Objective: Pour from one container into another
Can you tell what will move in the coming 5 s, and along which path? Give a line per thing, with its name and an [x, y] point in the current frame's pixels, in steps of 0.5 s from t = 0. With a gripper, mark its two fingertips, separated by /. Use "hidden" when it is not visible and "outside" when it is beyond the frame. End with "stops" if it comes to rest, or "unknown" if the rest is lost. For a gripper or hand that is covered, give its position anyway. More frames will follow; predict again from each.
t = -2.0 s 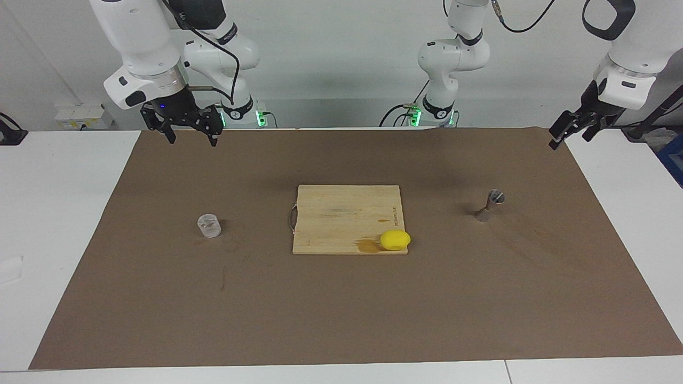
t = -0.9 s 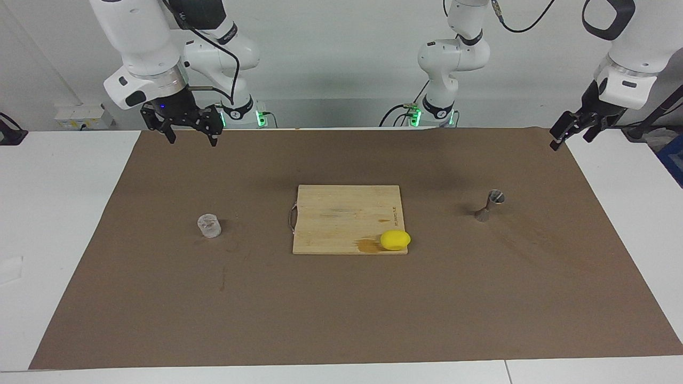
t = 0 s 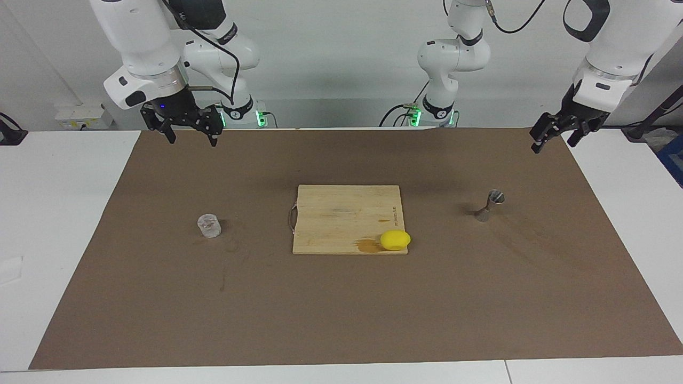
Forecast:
robot's left gripper: [539, 150]/[572, 143] [534, 149]/[567, 143] [528, 150]/[552, 149] [522, 168]/[536, 170] [513, 184]/[524, 199] [510, 189]/[524, 216] [514, 186]/[527, 214] [503, 190]/[516, 216] [505, 187]/[519, 212] [491, 188]/[501, 213] [491, 191]/[500, 212]

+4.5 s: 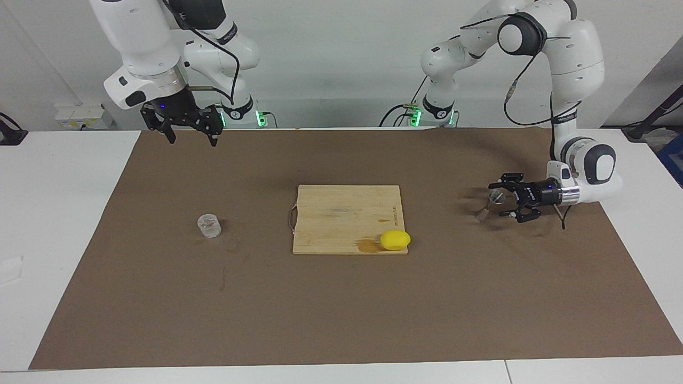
metal jigger: [490, 206] [490, 206] [490, 206] [490, 206] [467, 208] [439, 207] [406, 205] [389, 205] [352, 207] [328, 210] [326, 212]
robot's left gripper: [490, 188]/[501, 213] [491, 191]/[500, 212] [491, 195]/[498, 210] [490, 196]/[496, 209] [468, 199]/[473, 213] [430, 196]/[432, 211] [401, 193]/[401, 208] [384, 195]/[384, 210] [352, 200]/[352, 216] [326, 202]/[327, 215] [327, 204]/[329, 220]
robot's right gripper: [175, 140]/[213, 143] [175, 140]/[213, 143] [175, 140]/[213, 143] [175, 140]/[213, 143] [175, 140]/[213, 143] [175, 140]/[213, 143] [175, 140]/[213, 143] [173, 142]/[210, 146] [183, 140]/[213, 153] [191, 153]/[203, 174] [185, 169]/[185, 194]

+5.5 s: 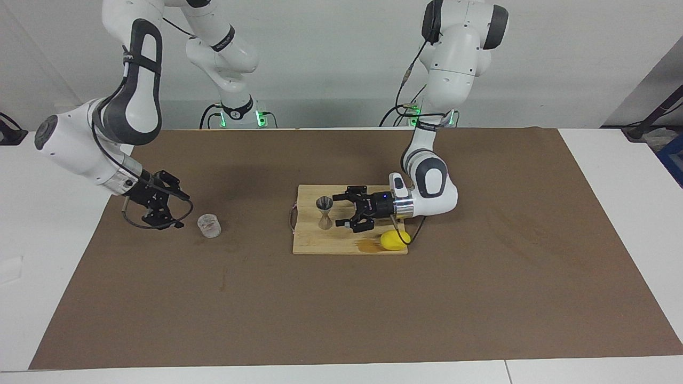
small clear glass: [209, 225] [209, 225] [209, 225] [209, 225] [213, 224] [227, 220] [257, 217] [288, 214] [300, 211] [305, 208] [305, 205]
robot's left gripper: [334, 201]/[338, 225] [371, 197]/[374, 220] [411, 197]/[412, 218] [471, 182]/[468, 205] [506, 167]/[506, 194] [526, 161]/[537, 191] [542, 169]/[570, 192] [573, 178]/[613, 186] [582, 181]/[624, 184] [583, 179]/[625, 178] [583, 176]/[623, 173]
robot's right gripper: [187, 200]/[182, 225] [196, 211]/[189, 236] [209, 218]/[203, 241] [213, 219]/[207, 240] [214, 220]/[211, 234] [237, 212]/[234, 227] [266, 209]/[264, 225] [290, 209]/[289, 224] [302, 203]/[303, 218] [308, 199]/[311, 213] [308, 198]/[313, 212]

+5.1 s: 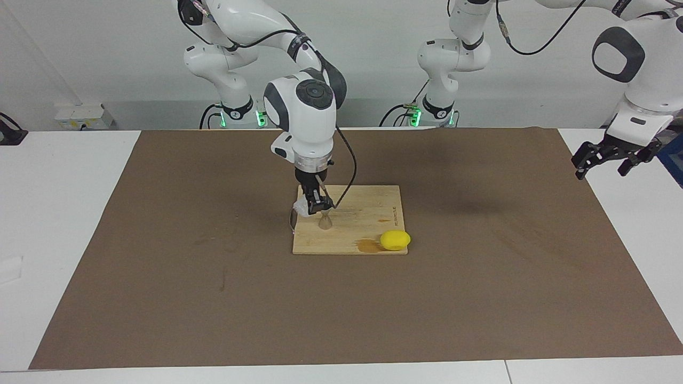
small clear glass: [305, 205] [305, 202] [305, 200] [305, 199] [305, 199] [300, 202] [287, 206] [239, 216] [205, 218] [198, 218] [198, 218]
robot's left gripper: [583, 176]/[622, 172] [579, 168]/[617, 164] [568, 172]/[606, 167] [568, 165]/[604, 160] [565, 166]/[600, 159] stops
robot's right gripper: [307, 198]/[312, 212] [306, 196]/[313, 210] [304, 194]/[311, 207] [308, 192]/[314, 205] [306, 193]/[311, 207] [306, 195]/[309, 209] [280, 207]/[280, 222] [233, 213]/[232, 227] [205, 213]/[204, 226] [200, 209]/[198, 229] [181, 199]/[177, 223]

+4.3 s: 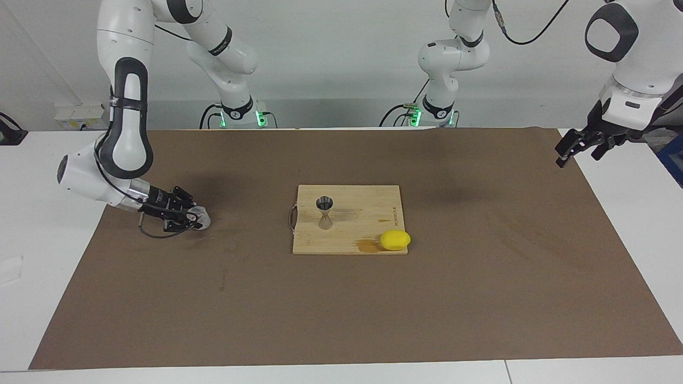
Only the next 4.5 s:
robot's left gripper: [564, 164]/[596, 156] [563, 163]/[595, 156] [562, 163]/[595, 156] [556, 164]/[588, 158] [549, 165]/[582, 159] [543, 165]/[576, 161] stops
robot's right gripper: [202, 213]/[201, 226] [191, 204]/[186, 229] [179, 190]/[183, 213] [193, 183]/[215, 196] [201, 162]/[233, 168] [187, 146]/[223, 151] [179, 136]/[217, 139] stops

